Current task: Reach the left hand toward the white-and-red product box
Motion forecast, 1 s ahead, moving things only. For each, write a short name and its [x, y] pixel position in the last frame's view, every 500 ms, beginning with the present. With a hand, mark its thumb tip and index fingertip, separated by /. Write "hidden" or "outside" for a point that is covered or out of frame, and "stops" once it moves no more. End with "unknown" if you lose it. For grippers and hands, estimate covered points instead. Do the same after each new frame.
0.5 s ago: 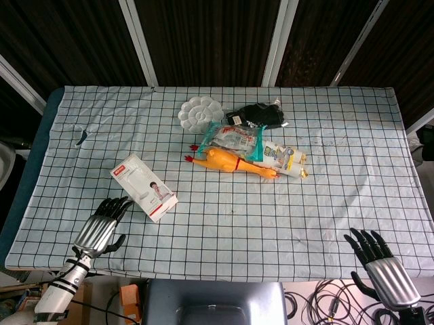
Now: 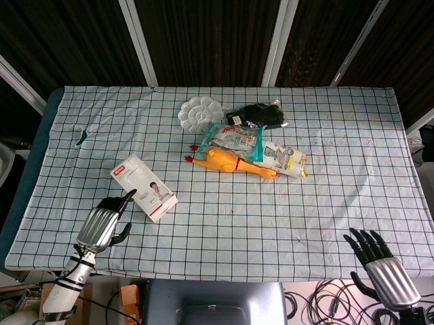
left robot hand: [130, 223]/[136, 190] [134, 219]/[142, 193] [127, 234]/[137, 206]

